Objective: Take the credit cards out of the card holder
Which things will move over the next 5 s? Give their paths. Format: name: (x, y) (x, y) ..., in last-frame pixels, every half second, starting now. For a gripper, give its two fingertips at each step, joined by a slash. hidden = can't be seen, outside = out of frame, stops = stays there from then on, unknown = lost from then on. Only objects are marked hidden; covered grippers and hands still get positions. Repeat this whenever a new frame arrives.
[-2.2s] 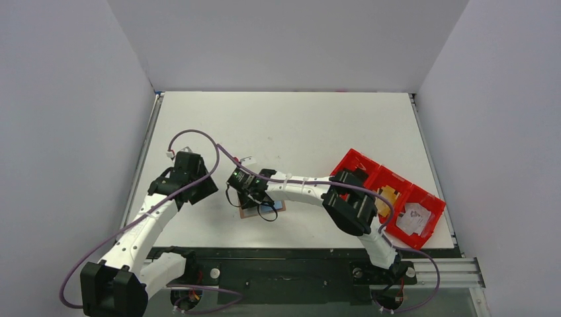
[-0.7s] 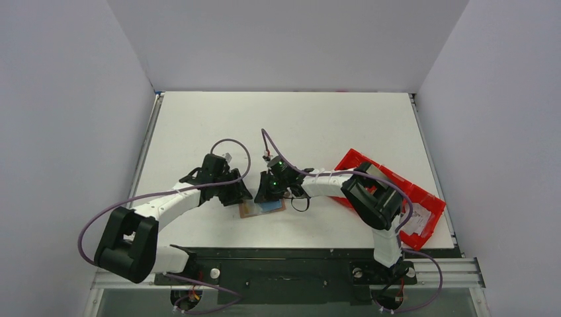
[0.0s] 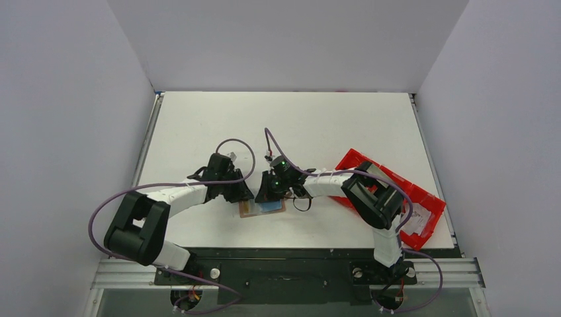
robot's left gripper: (251, 197)/(253, 196) (246, 197)/(246, 197) (247, 194)/(247, 194) (255, 191)/(255, 191) (261, 189)/(267, 187) (263, 189)/(269, 186) (255, 180)/(261, 177) (229, 185)/(235, 181) (226, 200)/(229, 198) (235, 205)/(235, 205) (236, 202)/(236, 202)
robot's right gripper: (253, 202)/(253, 202) (258, 200)/(263, 201) (269, 195)/(273, 195) (271, 201)/(272, 201) (272, 201)/(273, 201) (274, 196)/(275, 196) (261, 191)/(262, 191) (242, 199)/(247, 197) (242, 204)/(246, 203) (243, 201)/(247, 201) (246, 200)/(248, 201)

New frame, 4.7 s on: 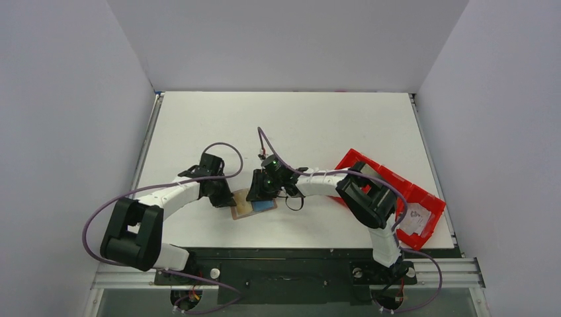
gold credit card: (242, 203) (244, 201) (246, 201) (248, 200) (250, 199) (255, 197) (259, 194) (264, 190) (264, 184) (262, 177) (264, 170)
robot's left gripper: (236, 204)/(236, 204) (238, 201)/(238, 201) (240, 200)/(240, 200) (240, 200)/(240, 200) (240, 200)/(240, 200) (240, 200)/(240, 200) (240, 200)/(240, 200) (244, 183)/(249, 181) (254, 180)/(260, 175) (261, 171)/(261, 171) (263, 167)/(263, 167)
robot's right gripper: (244, 201)/(247, 201) (247, 199)/(248, 200) (248, 200)/(249, 200) (252, 199)/(252, 200) (253, 198)/(253, 198) (259, 196)/(259, 196) (266, 193)/(266, 193) (268, 189)/(268, 189) (267, 180)/(267, 180) (266, 177)/(266, 177) (263, 173)/(264, 177)

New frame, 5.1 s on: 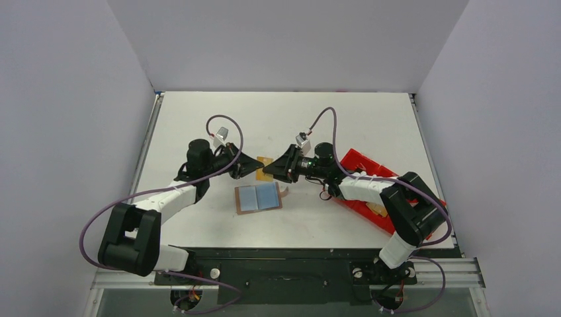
gold credit card: (265, 169) (267, 171) (300, 172) (364, 198) (378, 204) (380, 205) (380, 205) (380, 205) (380, 205) hidden hidden
robot's left gripper: (264, 164)/(264, 164) (260, 170)/(263, 166) (248, 177)/(254, 173) (248, 180)/(255, 177) (250, 180)/(256, 177) (250, 180)/(256, 177) (249, 180)/(256, 177) (238, 184)/(245, 180) (231, 203)/(238, 198) (235, 202)/(242, 198) (240, 201)/(243, 199)
robot's right gripper: (262, 173)/(263, 175) (266, 176)/(266, 176) (295, 177)/(295, 177) (362, 184)/(362, 184) (380, 197)/(380, 197) (379, 199)/(381, 200) (369, 189)/(383, 197) (320, 176)/(336, 180) (269, 192)/(283, 190) (264, 200)/(277, 198) (264, 202)/(276, 199)

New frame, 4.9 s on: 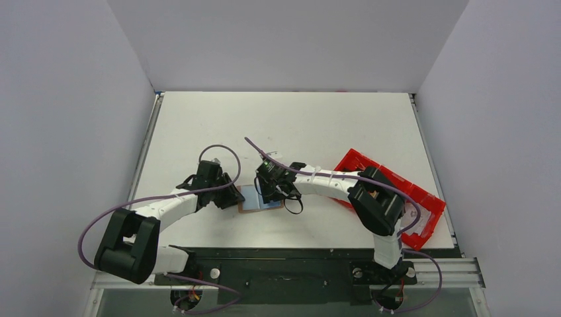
robot's left gripper: (239, 201)/(243, 198) (243, 198)/(244, 197) (250, 188)/(252, 187) (255, 188)/(257, 187) (257, 189)/(262, 186) (258, 192)/(267, 188) (263, 193)/(265, 191) stops
robot's right gripper: (264, 201)/(276, 199) (264, 202)/(275, 200) (257, 203)/(267, 201) (258, 199)/(268, 200) (265, 195)/(275, 196) (273, 194)/(283, 195) (274, 193)/(284, 194) (287, 186)/(290, 186) (282, 186)/(284, 186) (268, 188)/(270, 188) (266, 188)/(268, 188)

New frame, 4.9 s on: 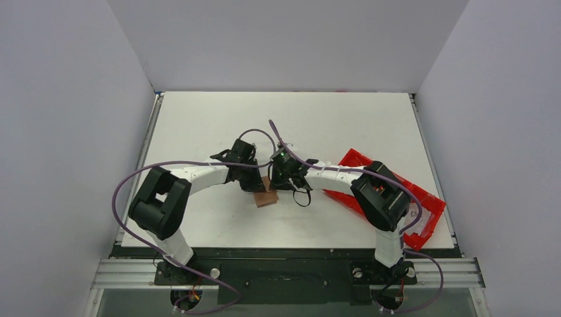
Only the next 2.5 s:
robot's left gripper: (265, 190)/(265, 190) (255, 179)/(255, 179) (252, 177)/(252, 177) (248, 170)/(251, 169) (235, 159)/(245, 157) (232, 159)/(244, 156)
robot's right gripper: (267, 188)/(268, 188) (265, 188)/(267, 188) (262, 177)/(266, 178) (264, 165)/(277, 168) (281, 148)/(298, 151) (288, 148)/(305, 151)

